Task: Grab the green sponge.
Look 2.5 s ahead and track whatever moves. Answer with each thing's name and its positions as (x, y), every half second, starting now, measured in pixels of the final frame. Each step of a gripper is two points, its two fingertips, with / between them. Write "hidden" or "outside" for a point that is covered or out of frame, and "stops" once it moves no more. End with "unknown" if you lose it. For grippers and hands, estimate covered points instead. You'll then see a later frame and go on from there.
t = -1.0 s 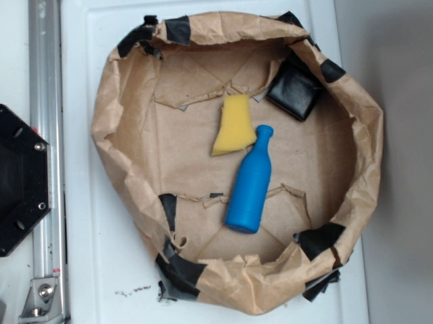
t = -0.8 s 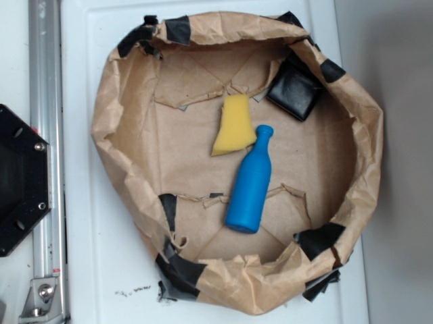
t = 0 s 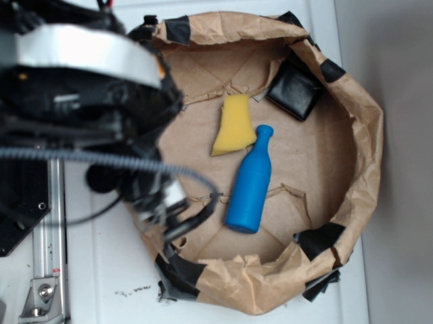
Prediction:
yellow sponge: (234, 126) hidden hidden (224, 115) (216, 111) (216, 113)
blue plastic bottle: (250, 184) (251, 184) (255, 185) (263, 186) stops
black robot gripper: (154, 192)/(118, 111) (227, 170)/(195, 101) (247, 156)/(217, 95) (245, 137)/(216, 85) (237, 128)/(219, 98) (234, 126)/(223, 105)

